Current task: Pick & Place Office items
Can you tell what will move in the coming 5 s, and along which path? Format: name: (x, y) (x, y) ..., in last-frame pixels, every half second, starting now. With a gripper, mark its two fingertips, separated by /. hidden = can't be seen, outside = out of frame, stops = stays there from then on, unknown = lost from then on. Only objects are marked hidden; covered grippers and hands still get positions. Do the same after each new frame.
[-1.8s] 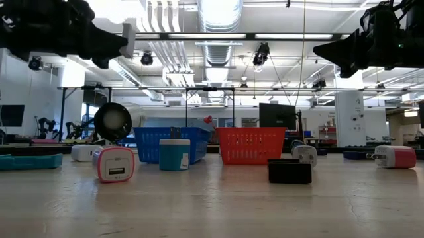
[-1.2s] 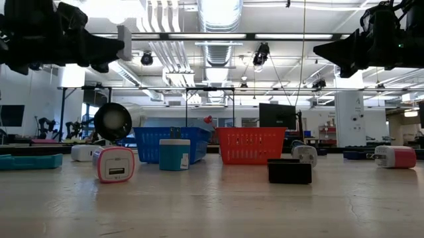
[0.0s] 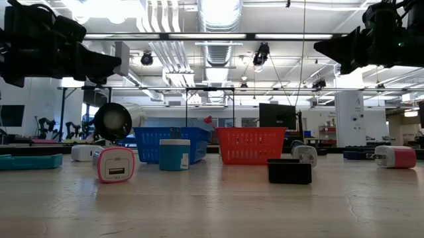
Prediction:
white rectangular block: (121, 59) (122, 56) (122, 54) (123, 52) (143, 47) (169, 59) (184, 111) hidden hidden hidden hidden
robot's left gripper: (126, 65)/(120, 62) (126, 64)/(121, 61) (126, 64)/(121, 60) (127, 58)/(122, 54) (140, 40)/(136, 34) (172, 67)/(169, 62) (183, 119)/(180, 117) (176, 140)/(173, 139) (175, 142)/(171, 143) (176, 142)/(171, 143) (183, 123)/(178, 122)

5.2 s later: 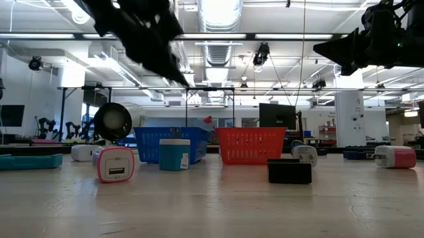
robot's left gripper: (190, 83)/(187, 82) (162, 46)/(162, 46) (136, 50)/(136, 50) (130, 67)/(130, 67) (128, 60)/(128, 59) (128, 60)/(128, 59) (128, 61)/(128, 61) (128, 67)/(128, 67) stops
robot's right gripper: (313, 49)/(313, 49) (313, 49)/(313, 49) (313, 49)/(313, 49) (313, 52)/(313, 52) (313, 52)/(313, 52) (313, 52)/(313, 52) (307, 41)/(307, 41) (313, 66)/(313, 68) (360, 95)/(349, 101) (397, 132)/(368, 132) (410, 167)/(379, 158)

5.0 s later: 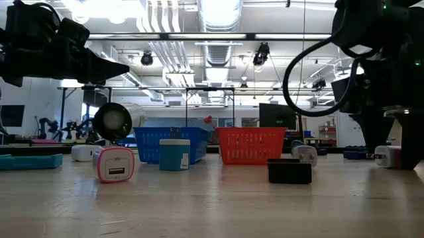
red and white wall charger: (395, 157) (390, 148) (360, 96) (325, 33) (323, 26) (321, 19) (329, 19) (334, 34) (332, 38) stops
robot's right gripper: (410, 167)/(379, 158) (406, 164)/(390, 161) (364, 98)/(351, 101) (323, 20)/(316, 25) (319, 2)/(313, 7) (317, 16)/(312, 21) (328, 15)/(324, 20) (330, 33)/(327, 36) (328, 36)/(325, 40) stops

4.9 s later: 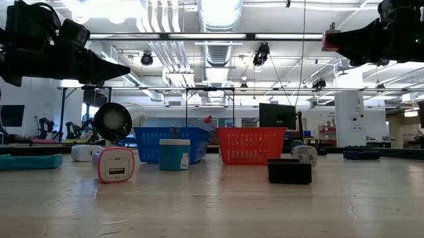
red and white wall charger: (332, 40) (332, 40) (329, 35) (288, 57) (257, 96) hidden hidden hidden hidden hidden hidden
robot's right gripper: (327, 39)/(324, 42) (327, 39)/(324, 42) (323, 33)/(321, 38) (285, 52)/(285, 56) (248, 104)/(249, 103) (242, 131)/(242, 128) (244, 137)/(243, 134) (244, 138)/(242, 134) (240, 115)/(240, 113) (265, 42)/(264, 45) (315, 19)/(315, 19)

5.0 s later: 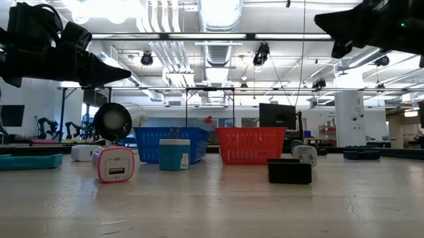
robot's left gripper: (130, 74)/(130, 74) (130, 74)/(130, 74) (130, 75)/(130, 75) (130, 75)/(130, 75) (130, 75)/(130, 75) (134, 43)/(134, 43) (141, 27)/(141, 27) (125, 48)/(125, 47) (85, 74)/(80, 71) (61, 120)/(42, 117) (41, 159)/(19, 159)
robot's right gripper: (315, 19)/(315, 19) (332, 14)/(332, 14) (338, 18)/(338, 18) (335, 24)/(335, 24) (334, 27)/(334, 27) (333, 30)/(333, 30) (333, 33)/(333, 33) (332, 37)/(332, 37) (332, 36)/(332, 36) (331, 39)/(331, 39) (331, 39)/(331, 39)

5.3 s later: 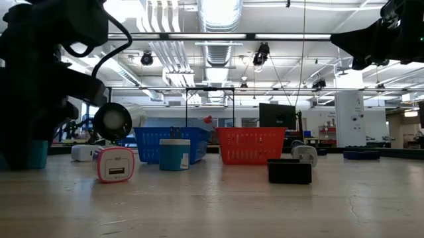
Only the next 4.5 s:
flat teal plastic case: (19, 155) (21, 155) (50, 105) (96, 42) (110, 29) (105, 43) (102, 50) (101, 50) (101, 48) (101, 45)
robot's left gripper: (37, 167)/(16, 169) (32, 168)/(21, 170) (50, 123)/(43, 121) (113, 19)/(108, 16) (127, 21)/(125, 19) (115, 39)/(113, 37) (110, 43)/(108, 41) (110, 45)/(108, 43) (110, 47)/(108, 45) (109, 37)/(107, 35)

